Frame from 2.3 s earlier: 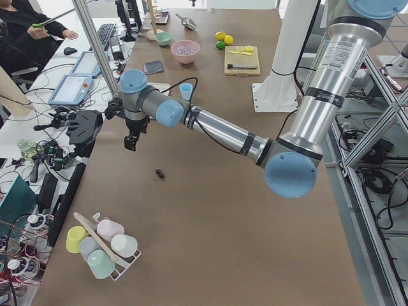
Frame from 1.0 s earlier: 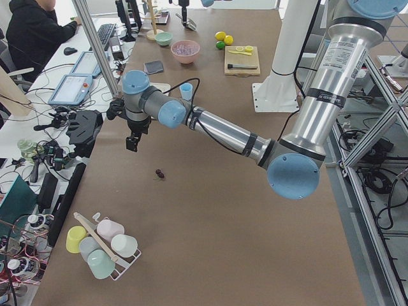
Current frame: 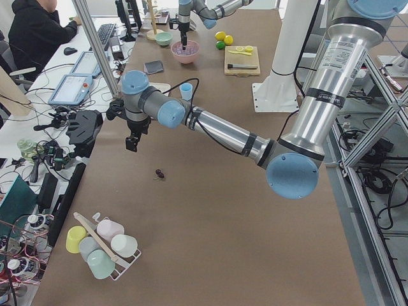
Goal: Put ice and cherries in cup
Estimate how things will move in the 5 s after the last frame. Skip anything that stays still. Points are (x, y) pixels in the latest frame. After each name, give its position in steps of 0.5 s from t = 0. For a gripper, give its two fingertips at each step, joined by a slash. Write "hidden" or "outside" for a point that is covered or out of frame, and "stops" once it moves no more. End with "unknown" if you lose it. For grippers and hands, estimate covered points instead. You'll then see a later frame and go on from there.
clear ice cube: (188, 52) (188, 52) (188, 52) (188, 52) (188, 52) (187, 51) (184, 53) (182, 68) (181, 79) (182, 85) hidden
robot's right gripper: (183, 50)/(182, 44) (185, 55)/(183, 48) (186, 55)/(184, 49) (187, 55)/(185, 50) (187, 54)/(186, 52) (187, 53)/(186, 51) (181, 52)/(181, 51) (178, 69)/(178, 67) (180, 82)/(180, 80) (181, 86)/(181, 83) (180, 79)/(181, 72)

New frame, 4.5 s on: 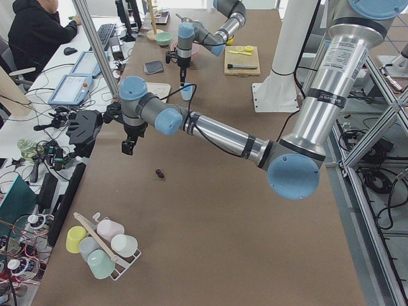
clear ice cube: hidden hidden (185, 54) (185, 54) (185, 54) (185, 54) (185, 54) (185, 54) (185, 54) (182, 59) (179, 65)
robot's right gripper: (181, 86)/(181, 83) (180, 79)/(181, 72) (177, 61)/(176, 54) (177, 53)/(175, 46) (180, 50)/(176, 44) (182, 53)/(179, 47) (185, 56)/(181, 50) (185, 57)/(183, 53) (184, 56)/(183, 54) (182, 52)/(181, 50) (176, 56)/(176, 54)

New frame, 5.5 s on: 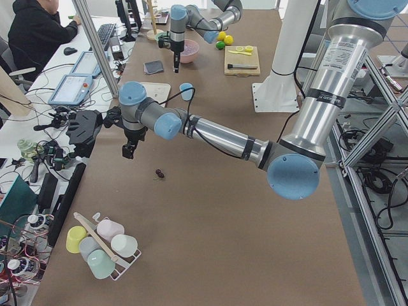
robot's right gripper: (175, 72)/(176, 70) (182, 83)/(182, 80) (183, 84)/(184, 81) (179, 79)/(180, 71) (182, 59)/(181, 52) (188, 51)/(185, 43) (187, 48)/(184, 40) (190, 50)/(187, 42) (192, 51)/(189, 44) stops

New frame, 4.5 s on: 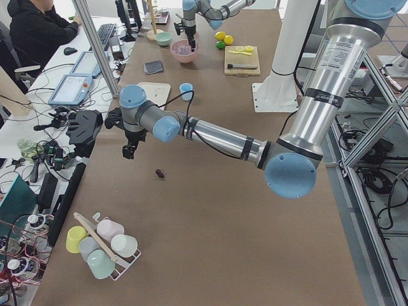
clear ice cube: (193, 50) (193, 50) (192, 50) (192, 50) (191, 49) (184, 49) (179, 59) (178, 70) hidden hidden hidden
robot's right gripper: (192, 52)/(190, 46) (192, 52)/(190, 47) (192, 52)/(190, 48) (192, 52)/(190, 48) (190, 49)/(189, 47) (184, 45)/(183, 43) (177, 60)/(178, 57) (178, 77)/(178, 74) (183, 84)/(183, 81) (182, 85)/(182, 81) (180, 82)/(180, 73)

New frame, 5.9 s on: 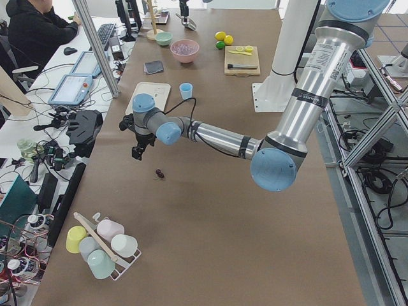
dark red cherries: (159, 174) (159, 174) (159, 174) (159, 174) (159, 174) (159, 174) (159, 174) (162, 159) (167, 125) (176, 99) (189, 82)
robot's left gripper: (139, 159)/(151, 146) (142, 164)/(153, 151) (147, 169)/(157, 156) (150, 179)/(158, 165) (153, 176)/(161, 163) (155, 178)/(162, 167) (157, 175)/(160, 171) (153, 170)/(155, 167) (156, 126)/(158, 123) (179, 93)/(180, 91) (187, 80)/(188, 78)
robot's right gripper: (185, 22)/(182, 17) (194, 3)/outside (195, 4)/outside (192, 5)/outside stops

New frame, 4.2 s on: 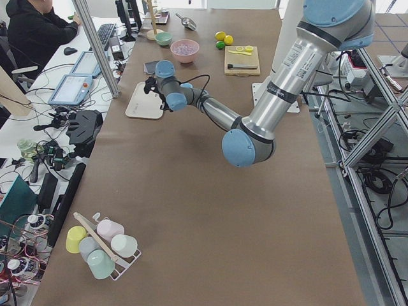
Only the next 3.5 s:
dark red cherries: (169, 109) (182, 91) (190, 80) hidden hidden hidden hidden hidden
robot's left gripper: (167, 108)/(168, 106) (185, 83)/(186, 81) (185, 81)/(185, 79) (180, 86)/(181, 84) (179, 93)/(183, 82) (165, 119)/(168, 104) (141, 166)/(146, 148) (130, 189)/(138, 169)
robot's right gripper: (189, 4)/outside (189, 6)/outside (189, 7)/(184, 1) (189, 7)/(184, 1) (188, 7)/(183, 1) (187, 9)/(182, 4) (186, 10)/(181, 4) (184, 12)/(179, 6)

